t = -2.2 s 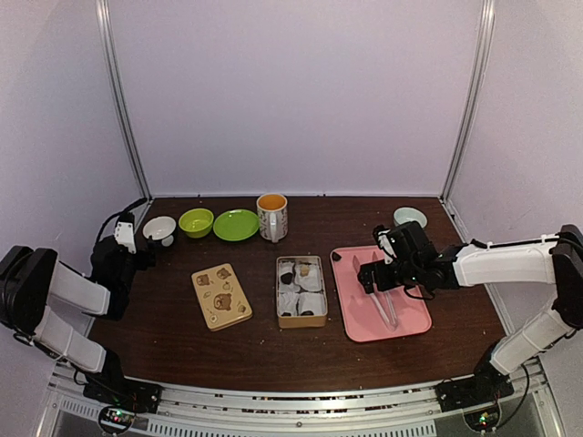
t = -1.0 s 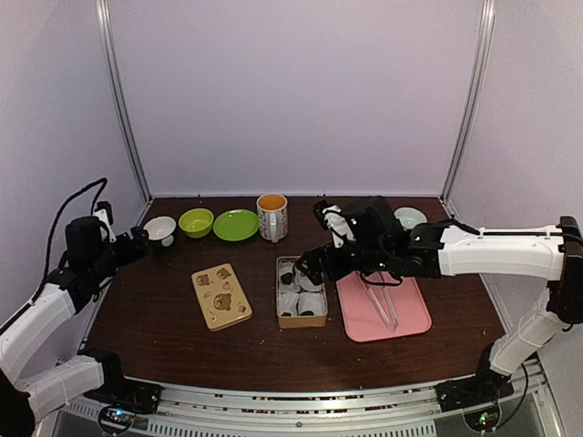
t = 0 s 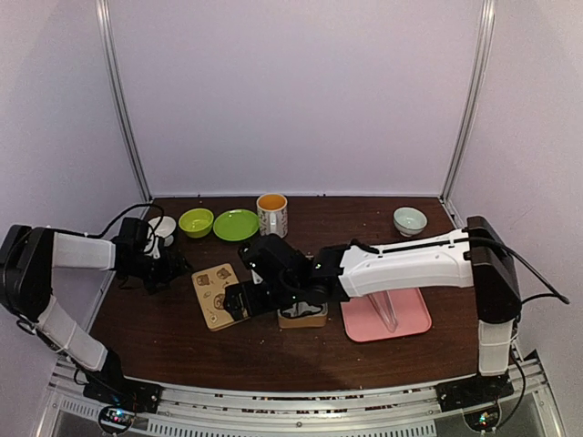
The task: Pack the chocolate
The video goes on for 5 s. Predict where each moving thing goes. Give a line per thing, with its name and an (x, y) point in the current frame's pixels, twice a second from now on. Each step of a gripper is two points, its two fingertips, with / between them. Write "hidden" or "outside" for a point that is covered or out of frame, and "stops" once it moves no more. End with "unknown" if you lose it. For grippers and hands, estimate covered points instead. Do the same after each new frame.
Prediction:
tan tin lid with bear print: (221, 297) (221, 297) (221, 297) (240, 322) (253, 338) (260, 344) (259, 344) (260, 347) (266, 346) (274, 342) (279, 335)
robot's left gripper: (170, 285)/(194, 270) (188, 272)/(213, 259) (206, 272)/(226, 263) (211, 302)/(231, 294) (223, 328)/(242, 320) (215, 331)/(240, 324) (227, 325)/(248, 321) (222, 336)/(239, 331) (227, 339)/(243, 333) (238, 325)/(246, 320) (247, 315)/(251, 312)
robot's right gripper: (226, 304)/(263, 295) (216, 306)/(252, 299) (234, 332)/(268, 321) (258, 344)/(294, 339) (281, 347)/(316, 352) (277, 348)/(311, 360) (271, 342)/(300, 358) (277, 340)/(302, 357) (286, 338)/(311, 354) (292, 338)/(316, 354) (295, 337)/(318, 353)

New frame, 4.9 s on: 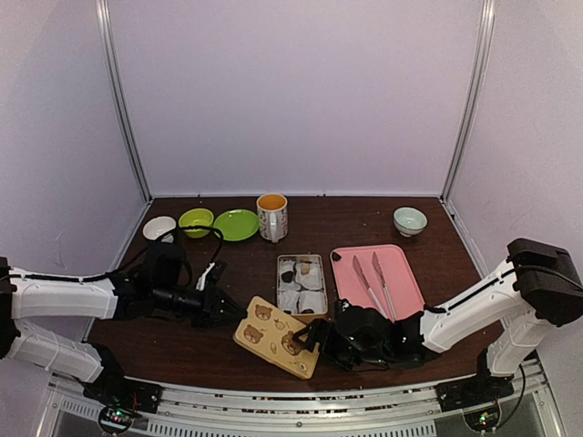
tan tin lid with bear print: (277, 337) (286, 331) (293, 325) (289, 321) (299, 296) (297, 300) (297, 299) (303, 287) (310, 277) (294, 272) (284, 269)
robot's left gripper: (243, 318)/(247, 315) (270, 313)/(274, 311) (283, 305)/(286, 304) (281, 300)/(284, 299) (288, 275)/(288, 275) (284, 278)/(284, 279) (282, 277)/(282, 278) (283, 268)/(282, 274) (237, 241)/(254, 247) (228, 259)/(249, 259) (240, 282)/(261, 280)
robot's right gripper: (294, 338)/(317, 353) (302, 335)/(324, 352) (317, 326)/(338, 344) (331, 291)/(362, 295) (332, 303)/(352, 279) (322, 309)/(333, 290) (316, 306)/(321, 294) (316, 299)/(318, 295) (318, 283)/(320, 281) (291, 268)/(293, 269) (293, 263)/(295, 264)

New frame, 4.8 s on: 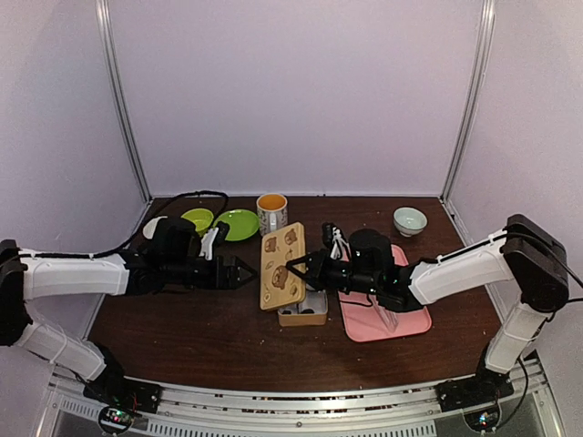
tan tin lid with bear print: (282, 267) (286, 272) (290, 278) (293, 283) (300, 279) (303, 279) (303, 281) (304, 276) (304, 275) (304, 275) (299, 284)
robot's left gripper: (235, 276)/(257, 274) (252, 287)/(267, 285) (263, 292)/(275, 289) (271, 293)/(280, 291) (277, 291)/(282, 290) (280, 290)/(285, 289) (278, 289)/(285, 288) (277, 283)/(286, 281) stops
robot's right gripper: (289, 264)/(291, 266) (297, 270)/(299, 272) (304, 275)/(309, 279) (310, 278)/(317, 282) (314, 272)/(330, 277) (319, 282)/(335, 286) (318, 286)/(331, 289) (318, 276)/(333, 280) (320, 249)/(341, 252) (299, 245)/(317, 243) (309, 262)/(320, 261)

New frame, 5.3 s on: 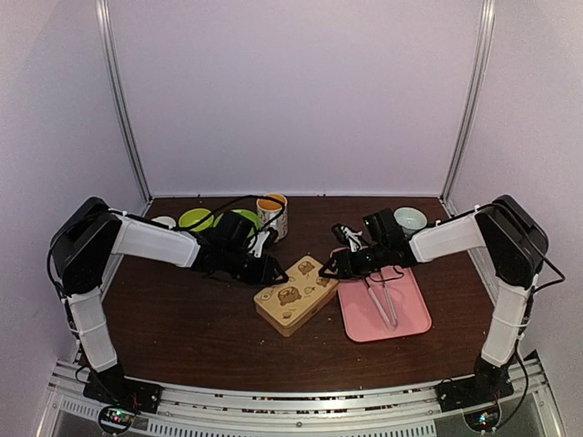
tan tin lid with bear print: (296, 290) (292, 293) (282, 297) (270, 301) stops
tan tin box of chocolates: (296, 299) (292, 300) (282, 304) (270, 308) stops
robot's left gripper: (277, 279)/(286, 279) (278, 279)/(287, 280) (278, 277)/(287, 278) (279, 276)/(290, 278) (239, 272)/(263, 278) (220, 313)/(241, 315) (229, 309)/(247, 310) (231, 300)/(248, 301) (234, 295)/(251, 297) (236, 292)/(253, 294) (219, 286)/(243, 293)
robot's right gripper: (320, 274)/(328, 275) (323, 278)/(328, 279) (313, 292)/(318, 294) (306, 313)/(315, 315) (303, 288)/(322, 290) (297, 276)/(315, 276) (292, 284)/(305, 285) (294, 279)/(302, 281) (300, 281)/(304, 283) (303, 281)/(308, 283) (308, 269)/(318, 270)

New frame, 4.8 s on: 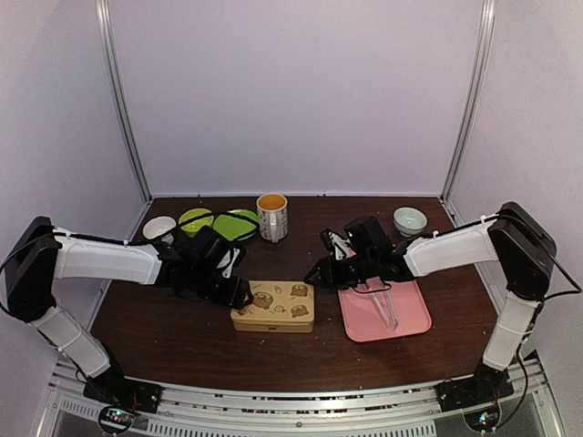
robot's left gripper: (229, 294)/(251, 299) (230, 279)/(232, 279) (240, 293)/(241, 293) (245, 290)/(246, 290) (245, 273)/(245, 273) (243, 283)/(243, 283) (240, 284)/(241, 284) (241, 282)/(241, 282) (238, 277)/(238, 277) (234, 300)/(235, 300) (235, 304)/(235, 304)
robot's right gripper: (306, 279)/(316, 281) (307, 274)/(308, 274) (302, 289)/(302, 289) (297, 280)/(297, 280) (305, 278)/(305, 279) (306, 278)/(306, 278) (306, 268)/(306, 269) (308, 280)/(308, 280) (306, 285)/(306, 285) (305, 288)/(305, 288) (309, 315)/(309, 315)

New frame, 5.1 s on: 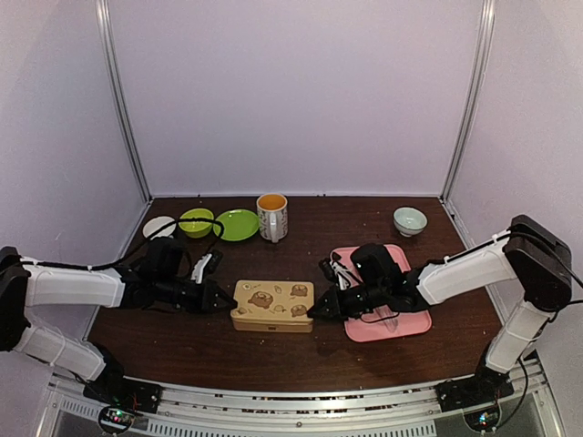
robot's left gripper: (235, 305)/(236, 305) (236, 294)/(236, 294) (234, 328)/(234, 328) (236, 305)/(237, 305) (233, 304)/(234, 304) (199, 264)/(208, 266) (152, 229)/(184, 238) (126, 231)/(159, 228) (115, 233)/(150, 233) (114, 237)/(146, 237) (118, 232)/(151, 234)
robot's right gripper: (309, 314)/(309, 314) (305, 316)/(305, 316) (304, 304)/(304, 304) (307, 313)/(307, 313) (302, 315)/(302, 315) (331, 279)/(332, 278) (381, 237)/(415, 226) (444, 219)/(478, 225) (442, 236)/(473, 237) (437, 235)/(468, 236) (437, 229)/(468, 230)

